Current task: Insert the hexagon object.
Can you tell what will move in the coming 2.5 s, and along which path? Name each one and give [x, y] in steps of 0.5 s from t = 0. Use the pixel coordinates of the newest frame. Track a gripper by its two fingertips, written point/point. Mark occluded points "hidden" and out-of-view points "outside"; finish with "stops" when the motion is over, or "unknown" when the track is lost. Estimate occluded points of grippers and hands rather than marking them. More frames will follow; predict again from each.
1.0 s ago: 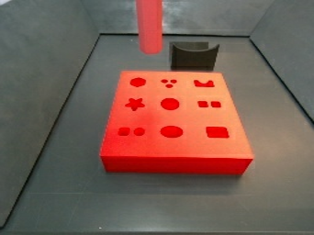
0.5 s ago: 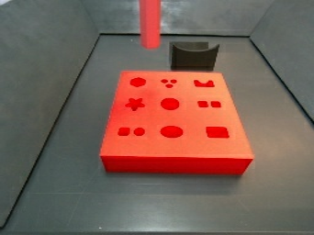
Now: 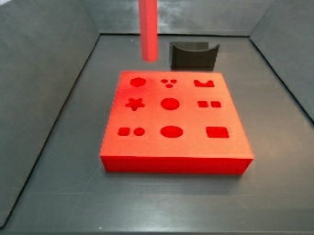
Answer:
red hexagonal peg: [148, 21] [142, 34] [135, 45] [132, 49] [132, 59] [133, 68]
gripper: outside [149, 9]/[129, 13] [142, 21]/[122, 26] [140, 26]/[120, 30] [139, 37]/[120, 41] [140, 51]/[122, 55]

